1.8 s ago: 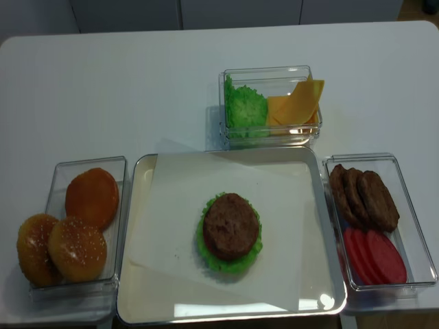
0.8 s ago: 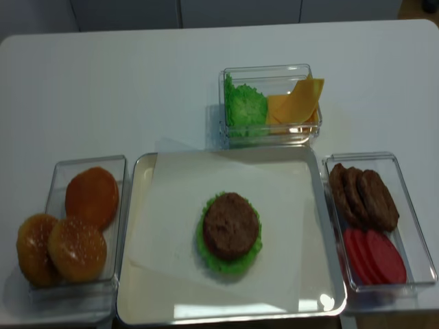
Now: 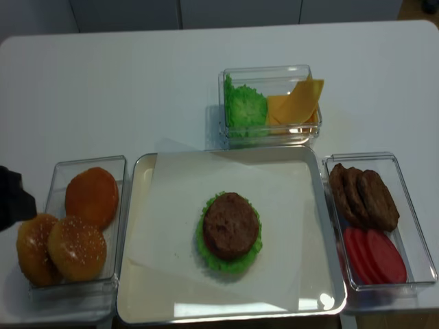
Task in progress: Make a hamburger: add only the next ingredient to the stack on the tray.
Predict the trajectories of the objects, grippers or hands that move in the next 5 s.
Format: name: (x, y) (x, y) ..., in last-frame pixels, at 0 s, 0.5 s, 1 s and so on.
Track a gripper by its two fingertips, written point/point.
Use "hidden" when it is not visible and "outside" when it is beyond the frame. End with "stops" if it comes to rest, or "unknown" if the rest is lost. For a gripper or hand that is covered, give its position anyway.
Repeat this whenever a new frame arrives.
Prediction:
sesame top bun: (42, 249) (42, 249) (42, 249) (42, 249) (41, 249) (40, 248) (36, 223) (33, 171) (83, 159) (160, 191) (190, 192)
black gripper: (35, 208)/(29, 215) (17, 219)/(9, 230) (26, 221)/(19, 239) (35, 223)/(29, 248) (39, 227)/(33, 250) (39, 232)/(34, 248) (34, 209)/(29, 223) (28, 157)/(23, 170) (78, 142)/(72, 156) (155, 174)/(149, 186) (182, 176)/(176, 189)

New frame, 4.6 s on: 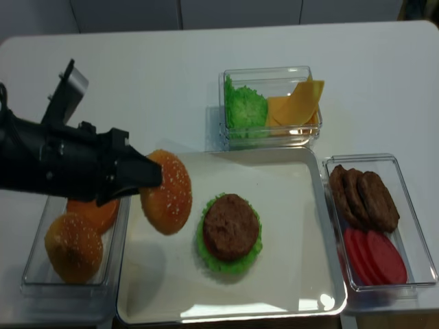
sesame top bun: (166, 192) (193, 192) (218, 194) (232, 205) (235, 212) (234, 213) (232, 216) (229, 219) (224, 220) stops
black gripper: (160, 175)/(154, 188) (185, 176)/(179, 189) (210, 177)/(204, 191) (224, 187)/(218, 201) (227, 194)/(221, 207) (226, 196)/(220, 209) (228, 192)/(218, 214) (228, 192)/(214, 219) (223, 195)/(209, 219) (217, 189)/(203, 208) (187, 192)/(172, 207)

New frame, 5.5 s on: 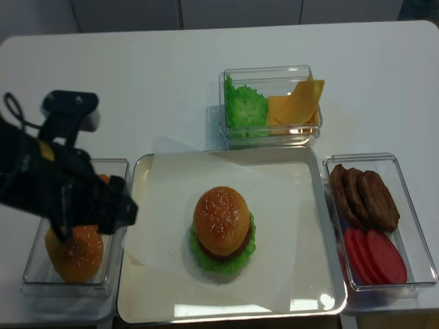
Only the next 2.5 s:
black gripper: (134, 211)/(118, 222) (57, 235)/(42, 256) outside outside outside outside

